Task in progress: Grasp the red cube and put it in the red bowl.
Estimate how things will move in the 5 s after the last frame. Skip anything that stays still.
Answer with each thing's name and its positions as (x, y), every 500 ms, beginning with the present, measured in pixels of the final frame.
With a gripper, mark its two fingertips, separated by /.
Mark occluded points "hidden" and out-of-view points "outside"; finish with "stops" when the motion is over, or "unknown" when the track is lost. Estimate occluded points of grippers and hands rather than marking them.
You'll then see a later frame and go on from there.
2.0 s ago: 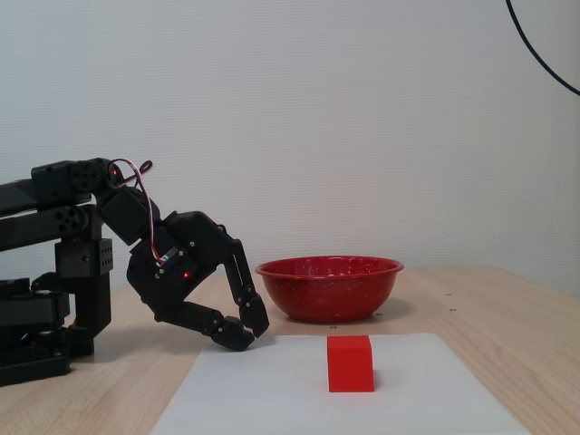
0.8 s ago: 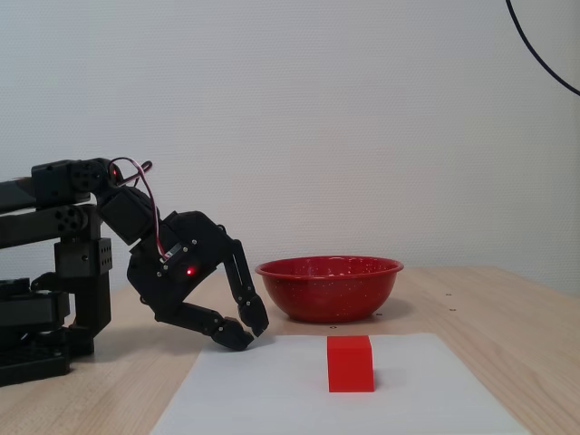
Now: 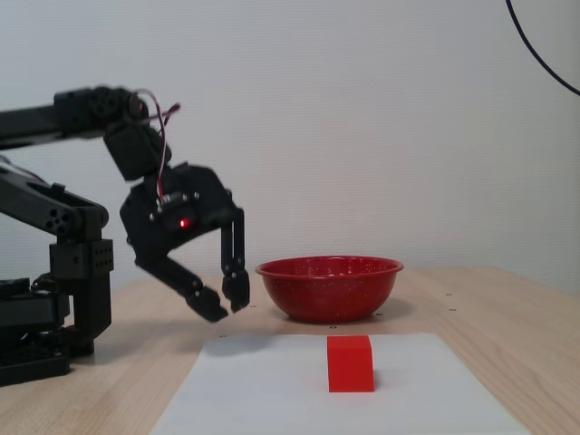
red cube: (350, 363) (350, 363) (350, 363) (350, 363) (350, 363) (350, 363) (350, 363) (350, 363) (350, 363) (350, 363) (354, 344)
black robot gripper: (222, 319)/(236, 312) (231, 282)/(245, 277) (260, 277)/(285, 269) (291, 281)/(340, 271) (279, 312)/(381, 296) (267, 334)/(389, 325) (274, 353)/(395, 347) (288, 371)/(408, 366) (300, 373)/(408, 367) (312, 375)/(409, 368) (323, 358)/(406, 350)

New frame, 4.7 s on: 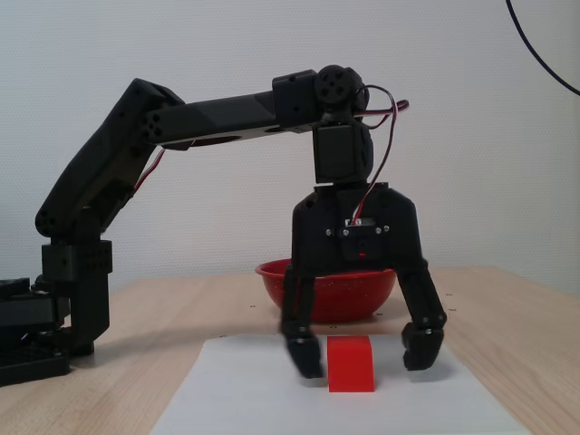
red cube: (350, 363) (358, 331) (365, 299) (354, 241) (333, 210) (308, 203) (297, 211) (307, 243) hidden hidden hidden
black robot gripper: (317, 376)/(409, 369) (327, 346)/(405, 337) (337, 317)/(401, 305) (329, 263)/(385, 246) (311, 232)/(360, 215) (291, 223)/(330, 207) (282, 229)/(316, 214) (292, 259)/(326, 245) (290, 256)/(325, 237) (304, 239)/(319, 232) (310, 210)/(321, 203)

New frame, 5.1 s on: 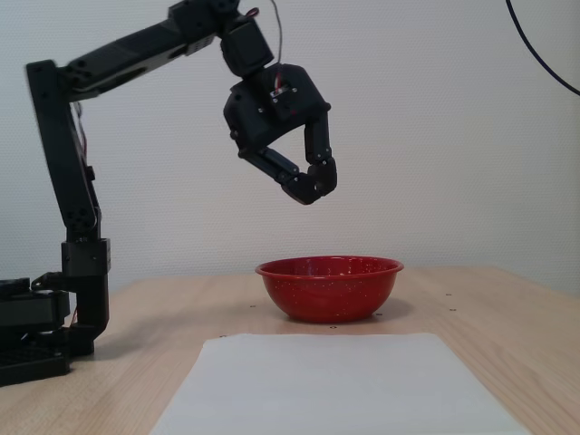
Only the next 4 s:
black robot gripper: (311, 203)/(322, 196) (300, 210)/(309, 201) (293, 252)/(303, 241) (286, 293)/(296, 281) (266, 340)/(276, 329) (255, 342)/(266, 332) (249, 343)/(259, 334) stops

